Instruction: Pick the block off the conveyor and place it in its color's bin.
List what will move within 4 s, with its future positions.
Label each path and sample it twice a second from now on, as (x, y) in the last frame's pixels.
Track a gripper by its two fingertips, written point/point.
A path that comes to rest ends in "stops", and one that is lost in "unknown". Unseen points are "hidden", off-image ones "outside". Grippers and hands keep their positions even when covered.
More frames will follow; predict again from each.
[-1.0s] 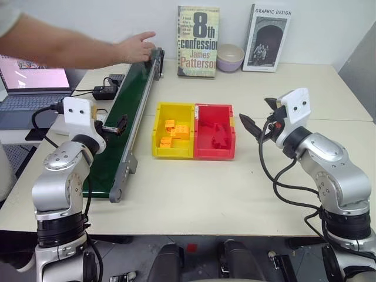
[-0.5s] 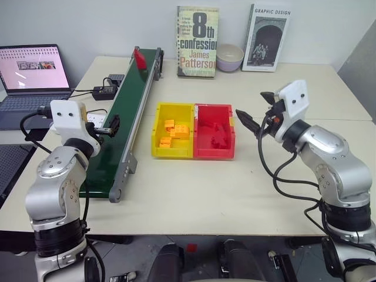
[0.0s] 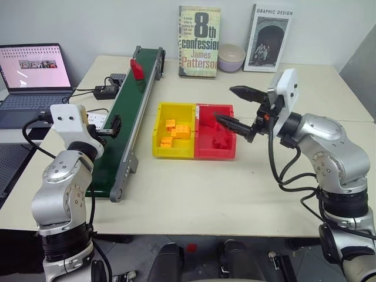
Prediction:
red block: (137, 70) (130, 83) (125, 97) (117, 116) (107, 132) (103, 135) (141, 123) (174, 127) (200, 130)
left gripper: (80, 116)/(118, 116) (87, 113)/(125, 114) (96, 113)/(133, 115) (97, 115)/(133, 116) (102, 128)/(116, 127) (98, 130)/(112, 130) (126, 111)/(140, 118) (147, 105)/(159, 120) (163, 100)/(174, 122)
right gripper: (229, 88)/(214, 115) (223, 96)/(209, 125) (219, 100)/(206, 129) (218, 102)/(206, 131) (220, 105)/(208, 133) (222, 102)/(209, 130) (236, 103)/(220, 129) (247, 105)/(229, 130) (256, 107)/(236, 131)

